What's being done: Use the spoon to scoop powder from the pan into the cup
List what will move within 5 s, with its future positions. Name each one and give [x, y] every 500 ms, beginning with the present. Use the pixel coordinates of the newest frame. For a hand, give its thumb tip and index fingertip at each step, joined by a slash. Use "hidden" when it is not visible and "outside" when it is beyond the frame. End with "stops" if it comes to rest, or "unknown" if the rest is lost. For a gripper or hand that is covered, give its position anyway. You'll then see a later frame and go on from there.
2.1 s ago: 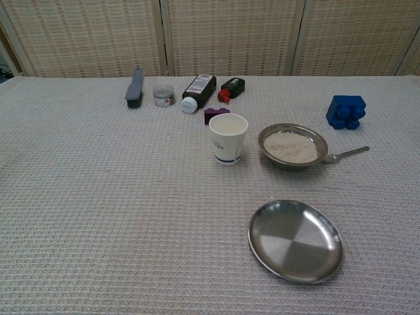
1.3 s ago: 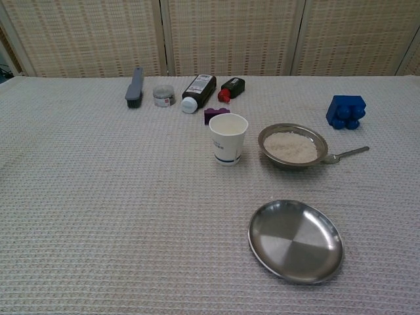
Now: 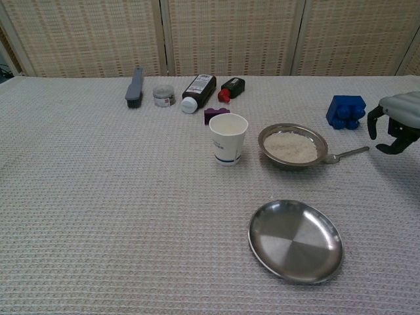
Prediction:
clear plastic spoon: [343, 156] [343, 156] [343, 156] [343, 156] [343, 156] [343, 156] [344, 156] [346, 158] [355, 152] [370, 131] [358, 117]
five-fingered robot hand: [377, 147]/[373, 138] [379, 150]/[375, 141] [368, 149]/[364, 141] [364, 153]/[358, 143] [360, 156]/[355, 148] [359, 157]/[356, 149] [361, 158]/[359, 152] [365, 161]/[363, 155] [375, 154]/[372, 148] [390, 134]/[388, 128] [381, 118]/[378, 113]

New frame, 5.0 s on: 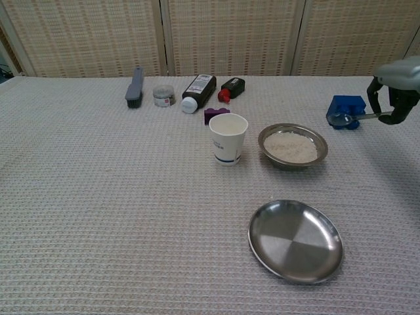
clear plastic spoon: [358, 117] [339, 128] [339, 119] [346, 123] [337, 127] [328, 134] [320, 139] [312, 140] hidden [299, 141] [309, 140]
five-fingered robot hand: [381, 118]/[378, 113] [365, 123]/[362, 119] [366, 110]/[362, 105] [367, 117]/[363, 112] [357, 120]/[353, 115] [348, 125]/[345, 121] [339, 132]/[335, 128] [331, 137]/[327, 133] [318, 144]/[315, 139] [320, 140]/[316, 135] [329, 142]/[326, 136]

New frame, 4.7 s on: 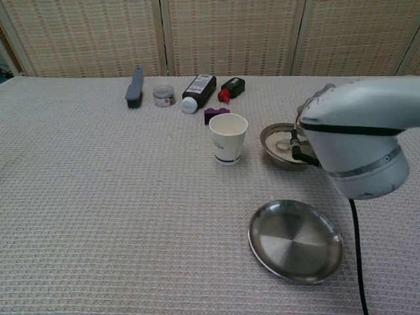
clear plastic spoon: [305, 142] [309, 138] [301, 131] [278, 119] [261, 110] [261, 100] hidden [264, 103] [267, 104] [266, 106] [265, 115]
five-fingered robot hand: [326, 142]/[323, 136] [328, 141]/[325, 135] [319, 134]/[316, 129] [295, 123]/[293, 118] [278, 112]/[276, 106] [278, 101]/[276, 96] [274, 99]/[272, 94] [276, 98]/[279, 98] [282, 97]/[286, 100] [282, 97]/[286, 100] [281, 104]/[285, 108]

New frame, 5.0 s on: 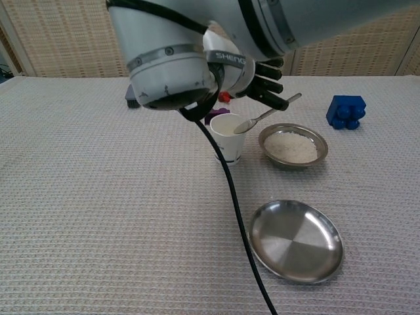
clear plastic spoon: [265, 115] [266, 114] [269, 115] [264, 115] [269, 119] [266, 116] [270, 99] [272, 100] [269, 103] [270, 106] [271, 110]
five-fingered robot hand: [281, 104]/[285, 108] [282, 103]/[286, 106] [284, 105]/[288, 108] [280, 106]/[284, 109] [286, 111]/[290, 114] [282, 109]/[286, 112] [286, 90]/[290, 93] [287, 90]/[291, 93] [285, 92]/[289, 94] [285, 95]/[289, 97] [286, 99]/[290, 102]

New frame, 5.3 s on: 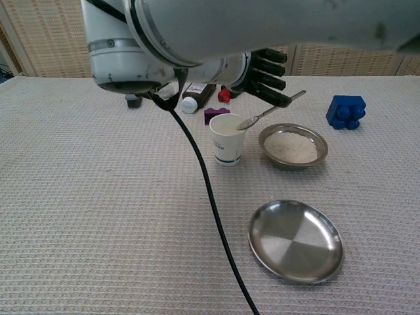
clear plastic spoon: [268, 112] [266, 112] [262, 110] [263, 111] [269, 110] [257, 110] [239, 114] [221, 108] [231, 98] [266, 112] [297, 152]
five-fingered robot hand: [283, 102]/[287, 104] [281, 103]/[285, 105] [277, 100]/[281, 102] [279, 102]/[283, 104] [285, 101]/[289, 104] [272, 102]/[276, 104] [256, 110]/[259, 113] [239, 106]/[241, 109] [257, 100]/[253, 96] [290, 115]/[285, 111] [323, 153]/[317, 148]

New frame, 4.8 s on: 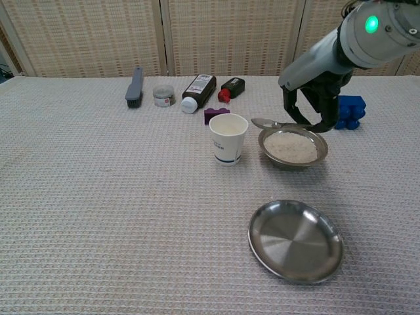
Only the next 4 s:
clear plastic spoon: [287, 125] [313, 191] [341, 202] [334, 213] [319, 222] [321, 237] [322, 240] stops
five-fingered robot hand: [311, 129]/[306, 124] [341, 190]/[333, 184] [371, 197]/[363, 192] [363, 207]/[356, 203] [348, 216]/[342, 210] [355, 216]/[337, 204] [356, 182]/[355, 168] [355, 156]/[369, 142] outside

